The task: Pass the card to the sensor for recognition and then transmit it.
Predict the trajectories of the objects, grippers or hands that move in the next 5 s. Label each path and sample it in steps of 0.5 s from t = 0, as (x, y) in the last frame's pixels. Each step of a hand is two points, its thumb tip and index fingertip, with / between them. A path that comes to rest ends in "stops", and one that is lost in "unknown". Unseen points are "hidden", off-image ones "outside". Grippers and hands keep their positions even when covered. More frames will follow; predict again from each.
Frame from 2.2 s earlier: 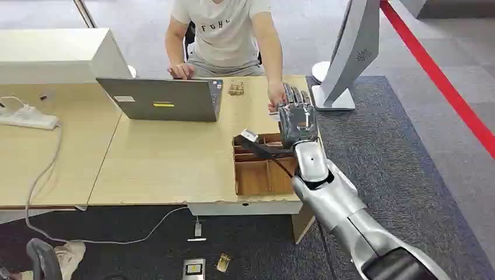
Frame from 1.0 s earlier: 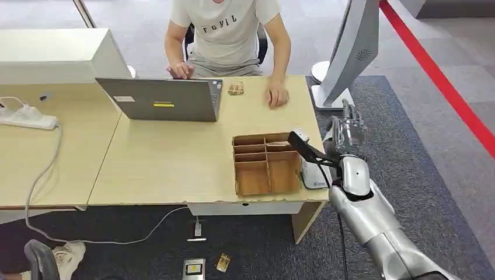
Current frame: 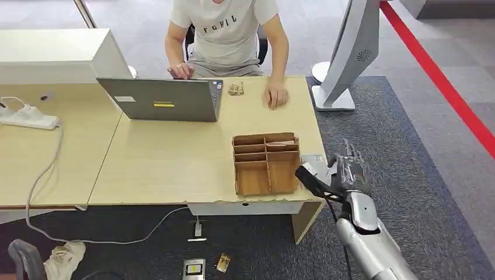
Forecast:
white card: (333, 169) (328, 166) (322, 163) (318, 155) (322, 128) (314, 110) (292, 111) (281, 114) (275, 108) (261, 80) (264, 83)
robot hand: (332, 166)/(336, 155) (327, 162)/(331, 151) (322, 159)/(327, 147) (318, 152)/(323, 139) (319, 126)/(323, 114) (310, 111)/(310, 99) (289, 112)/(286, 101) (279, 115)/(277, 104) (279, 120)/(278, 103) (280, 137)/(287, 94) (285, 155)/(287, 117)
human hand on the right: (266, 100)/(271, 108) (266, 100)/(271, 108) (266, 100)/(271, 108) (266, 100)/(271, 108) (266, 100)/(270, 108) (265, 92)/(276, 103) (263, 89)/(281, 103) (265, 101)/(274, 110) (267, 96)/(274, 102) (260, 74)/(265, 78) (259, 75)/(267, 77)

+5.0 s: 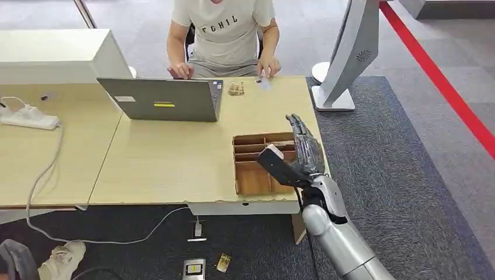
pale beige card: (281, 145) (281, 145) (281, 145) (281, 145) (281, 145) (280, 146) (278, 148) (274, 145) (278, 131) (275, 118) (259, 112)
brown compartment organizer: (267, 164) (267, 164) (267, 164) (267, 164) (267, 164) (266, 167) (264, 172) stops
robot hand: (285, 155)/(287, 117) (275, 159)/(272, 119) (272, 160)/(271, 122) (272, 162)/(274, 127) (274, 159)/(280, 133) (278, 154)/(282, 141) (278, 152)/(279, 142) (273, 149)/(275, 139) (278, 134)/(278, 125) (277, 120)/(275, 111) (262, 114)/(259, 106)
human hand on the right: (259, 75)/(267, 77) (225, 87)/(234, 95) (238, 84)/(246, 94) (251, 78)/(262, 91) (252, 75)/(261, 87) (250, 75)/(261, 87) (248, 75)/(261, 88) (245, 75)/(261, 89) (245, 75)/(260, 89) (252, 79)/(261, 92) (250, 81)/(254, 92)

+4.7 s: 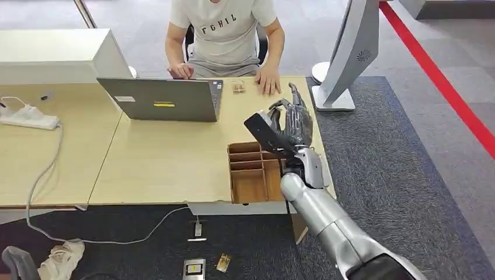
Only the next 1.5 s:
pale beige card: (270, 114) (251, 111) stops
robot hand: (273, 116)/(271, 108) (255, 112)/(251, 104) stops
human hand on the right: (256, 82)/(263, 94) (246, 81)/(248, 91) (242, 95)/(249, 101) (249, 101)/(254, 108)

